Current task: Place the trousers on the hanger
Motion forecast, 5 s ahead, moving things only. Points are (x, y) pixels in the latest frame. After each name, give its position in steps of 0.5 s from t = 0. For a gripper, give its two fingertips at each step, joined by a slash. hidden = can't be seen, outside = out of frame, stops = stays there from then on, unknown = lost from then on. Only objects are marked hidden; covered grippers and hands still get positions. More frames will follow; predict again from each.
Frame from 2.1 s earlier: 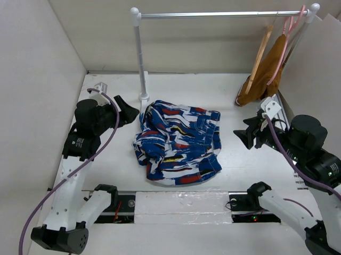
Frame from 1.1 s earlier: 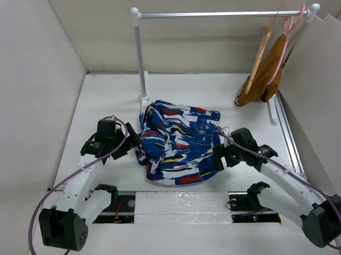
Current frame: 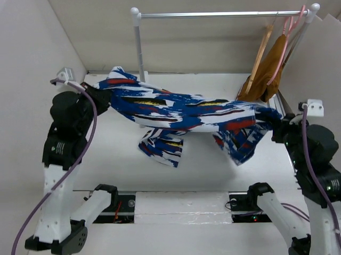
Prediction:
blue patterned trousers: (188, 116) (190, 144) (190, 141) (191, 143) (193, 147) (193, 147) (193, 147) (196, 143) (193, 141) (204, 133) (205, 132)
robot's left gripper: (110, 91)/(111, 90) (108, 129)/(110, 128) (103, 96)/(114, 90) (98, 115)/(120, 105) (153, 120)/(171, 121) (160, 128)/(173, 130) (162, 123)/(163, 124) (138, 103)/(140, 102) (125, 105)/(127, 105) (128, 92)/(148, 90) (128, 123)/(138, 121)
robot's right gripper: (276, 118)/(276, 118) (250, 154)/(250, 154) (251, 106)/(251, 106) (235, 169)/(249, 165) (243, 145)/(259, 148) (246, 146)/(260, 152) (254, 144)/(254, 144) (267, 129)/(267, 129) (263, 127)/(263, 127) (280, 115)/(292, 121) (208, 151)/(214, 148)

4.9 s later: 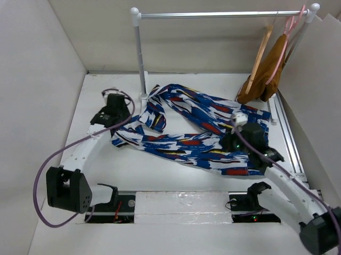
blue patterned trousers: (205, 132) (205, 132) (205, 132) (205, 132) (204, 132) (200, 135) (192, 141) (192, 141) (192, 141) (195, 141) (197, 141)
robot's left gripper: (120, 121)/(128, 118) (155, 125)/(167, 126) (129, 116)/(142, 112) (97, 143)/(106, 131) (114, 141)/(115, 137) (100, 118)/(101, 117) (75, 136)/(88, 120) (131, 124)/(146, 119) (156, 125)/(170, 125) (155, 124)/(167, 125) (153, 123)/(155, 122)
robot's right gripper: (218, 142)/(220, 141) (176, 166)/(184, 157) (176, 165)/(176, 165) (176, 172)/(182, 163) (177, 157)/(177, 157) (178, 151)/(178, 151) (187, 190)/(191, 177) (216, 148)/(221, 146) (242, 155)/(258, 160) (253, 151)/(257, 154) (277, 139)/(287, 145)

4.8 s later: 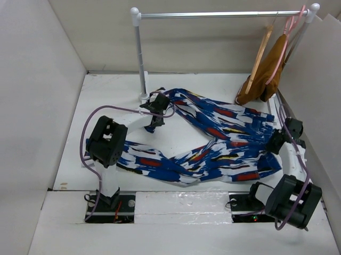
blue patterned trousers: (198, 141) (194, 140) (190, 140) (186, 141) (185, 142) (185, 142) (185, 142) (185, 141) (184, 139) stops
robot's left gripper: (156, 124)/(157, 124) (138, 112)/(139, 112) (112, 101)/(113, 100) (91, 99)/(92, 98) (92, 113)/(105, 104) (95, 143)/(103, 134) (97, 139)/(98, 138) (82, 130)/(83, 128) (83, 134)/(84, 133) (73, 137)/(86, 124) (83, 148)/(91, 135)
robot's right gripper: (269, 149)/(269, 149) (264, 134)/(276, 138) (218, 147)/(228, 141) (212, 142)/(221, 134) (194, 155)/(194, 155) (196, 161)/(199, 156) (201, 164)/(204, 159) (204, 160)/(211, 152) (210, 147)/(220, 141) (211, 147)/(221, 141) (212, 150)/(216, 146)

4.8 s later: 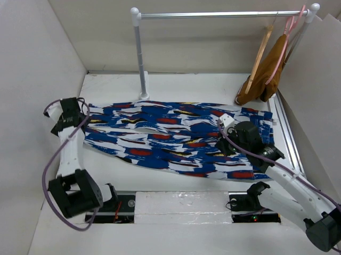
robot's left gripper: (73, 138)/(83, 125) (95, 142)/(96, 141) (91, 147)/(94, 141) (79, 162)/(85, 144) (78, 164)/(79, 160) (74, 156)/(75, 154) (75, 153)/(80, 141) (79, 149)/(80, 148) (74, 120)/(82, 111) (80, 147)/(83, 142) (85, 153)/(89, 146)
robot's right gripper: (214, 146)/(214, 146) (210, 155)/(215, 150) (207, 160)/(215, 152) (205, 162)/(213, 153) (205, 162)/(213, 153) (205, 162)/(213, 154) (204, 163)/(212, 154) (204, 163)/(212, 154) (203, 161)/(212, 153) (207, 155)/(207, 155) (207, 161)/(211, 157)

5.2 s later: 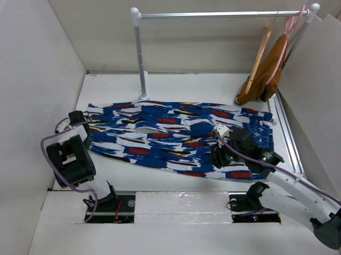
blue patterned trousers: (182, 138) (182, 138) (182, 138) (184, 139) (186, 139) (188, 139) (188, 139) (189, 137) (193, 129) (192, 122) (190, 118)
robot's left gripper: (86, 148)/(87, 147) (82, 140)/(83, 138) (82, 129)/(83, 128) (102, 123)/(104, 122) (114, 127)/(115, 127) (115, 128)/(116, 128) (117, 126)/(119, 125) (108, 122)/(110, 122) (98, 111)/(99, 110) (94, 120)/(95, 119) (95, 104)/(96, 103)
robot's right gripper: (207, 161)/(212, 157) (208, 162)/(212, 158) (211, 163)/(220, 157) (248, 155)/(258, 160) (264, 161)/(266, 162) (274, 141)/(285, 148) (272, 165)/(279, 175) (274, 168)/(274, 168) (293, 139)/(293, 139) (279, 113)/(279, 113) (272, 106)/(272, 106)

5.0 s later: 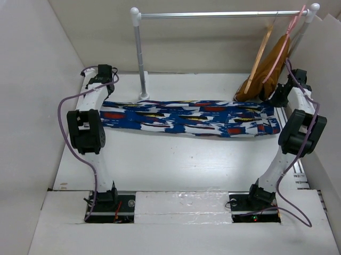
blue patterned trousers: (190, 118) (189, 117) (189, 117) (189, 117) (190, 118) (192, 136) (189, 137) (188, 137) (188, 137) (185, 137) (182, 137)
robot's left gripper: (96, 102)/(97, 101) (87, 102)/(100, 94) (91, 130)/(103, 119) (104, 132)/(114, 122) (107, 124)/(108, 123) (102, 142)/(106, 139) (83, 138)/(92, 128) (83, 141)/(90, 130) (88, 132)/(91, 127) (87, 127)/(88, 126) (72, 139)/(83, 126)
robot's right gripper: (272, 105)/(272, 105) (265, 97)/(277, 103) (270, 118)/(272, 119) (252, 127)/(259, 133) (260, 129)/(260, 129) (270, 139)/(280, 147) (236, 129)/(236, 129) (200, 145)/(203, 143) (194, 147)/(197, 145) (195, 147)/(197, 145) (198, 144)/(200, 142)

